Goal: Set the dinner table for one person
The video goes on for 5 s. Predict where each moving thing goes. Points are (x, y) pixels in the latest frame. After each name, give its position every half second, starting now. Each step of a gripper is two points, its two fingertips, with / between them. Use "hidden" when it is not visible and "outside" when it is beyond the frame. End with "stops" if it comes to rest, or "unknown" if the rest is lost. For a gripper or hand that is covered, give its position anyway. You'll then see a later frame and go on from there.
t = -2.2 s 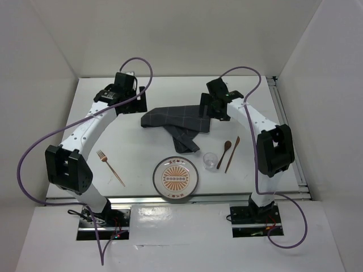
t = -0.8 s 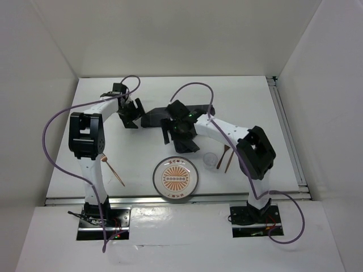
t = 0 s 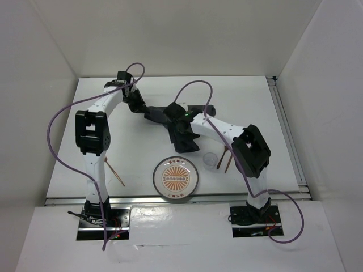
dark checked cloth placemat: (180, 122) (181, 121) (187, 98) (177, 90) (171, 102) (176, 77) (179, 85) (180, 106) (180, 106) (180, 107) (178, 110)
robot's left gripper: (149, 113)/(149, 113) (150, 111)/(150, 111) (146, 91)/(146, 91) (132, 69)/(132, 69) (124, 72)/(124, 72) (134, 50)/(134, 50) (128, 101)/(127, 85) (126, 110)/(126, 110) (131, 126)/(143, 116) (136, 124)/(136, 124) (132, 132)/(132, 132)
robot's right gripper: (177, 141)/(192, 138) (188, 146)/(196, 143) (205, 103)/(205, 103) (218, 84)/(218, 84) (222, 82)/(222, 82) (223, 54)/(223, 54) (215, 89)/(215, 89) (208, 126)/(213, 125) (219, 124)/(229, 132) (216, 129)/(223, 138) (214, 133)/(222, 142)

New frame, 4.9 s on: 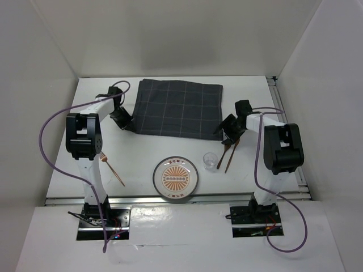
dark checked cloth placemat: (178, 109) (177, 111) (175, 117) (175, 124) stops
clear drinking glass: (210, 162) (210, 162) (210, 162) (210, 162) (210, 162) (210, 162) (211, 162) (207, 122) (206, 105) (208, 102) (208, 101)
robot's left gripper: (133, 131)/(133, 131) (132, 133)/(132, 133) (129, 142)/(129, 142) (129, 152)/(129, 152) (120, 153)/(132, 145) (113, 126)/(125, 117) (112, 124)/(124, 116) (111, 125)/(124, 118) (113, 136)/(126, 129) (111, 149)/(125, 141) (107, 171)/(119, 160)
robot's right gripper: (215, 133)/(222, 142) (216, 138)/(216, 138) (220, 142)/(220, 142) (220, 149)/(220, 149) (221, 144)/(229, 150) (213, 146)/(227, 153) (214, 162)/(219, 164) (214, 113)/(214, 113) (212, 104)/(212, 104) (211, 102)/(216, 104) (206, 87)/(222, 93)

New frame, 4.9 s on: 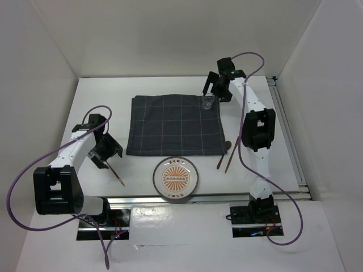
copper fork: (111, 168) (111, 168) (111, 146) (136, 121) (145, 123) (145, 127) stops
plate with orange sunburst: (175, 178) (175, 178) (175, 178) (175, 178) (175, 178) (175, 178) (174, 178) (170, 173) (172, 138) (178, 124) (178, 124)
robot's left gripper: (108, 167)/(120, 156) (109, 169)/(116, 162) (108, 152)/(108, 152) (138, 109)/(138, 109) (145, 121)/(145, 121) (144, 124)/(146, 124) (137, 121)/(148, 121) (132, 111)/(144, 110) (128, 111)/(140, 109) (129, 119)/(140, 118) (129, 120)/(141, 118)
robot's right gripper: (205, 95)/(221, 101) (210, 87)/(226, 93) (216, 95)/(234, 101) (214, 130)/(231, 135) (208, 153)/(225, 158) (196, 162)/(212, 166) (186, 172)/(197, 173) (190, 173)/(190, 173) (192, 133)/(193, 133) (195, 124)/(195, 124) (191, 123)/(195, 126)

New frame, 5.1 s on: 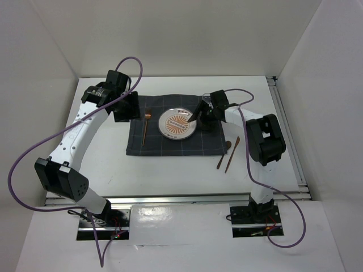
copper knife: (233, 154) (233, 154) (233, 154) (232, 147) (232, 127) (209, 125) (204, 130) stops
dark wooden spoon: (224, 154) (224, 154) (224, 154) (224, 154) (224, 154) (224, 154) (224, 154) (224, 154) (224, 154) (227, 153) (230, 129)
robot's right gripper: (189, 121)/(199, 129) (219, 123)/(222, 125) (227, 160)/(236, 165) (230, 160)/(230, 160) (231, 134)/(231, 134) (208, 132)/(208, 132) (202, 134)/(208, 135) (212, 134)/(225, 138) (216, 158)/(225, 161) (225, 159)/(225, 159) (229, 137)/(229, 137)

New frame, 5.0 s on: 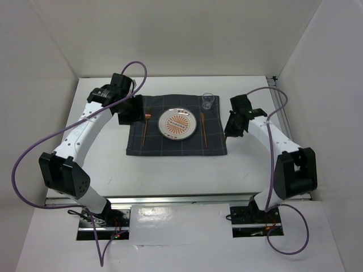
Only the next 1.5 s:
dark wooden spoon: (230, 128) (215, 128) stops
robot's right gripper: (227, 135)/(227, 135) (214, 134)/(214, 134) (209, 123)/(226, 126) (244, 117)/(260, 129)

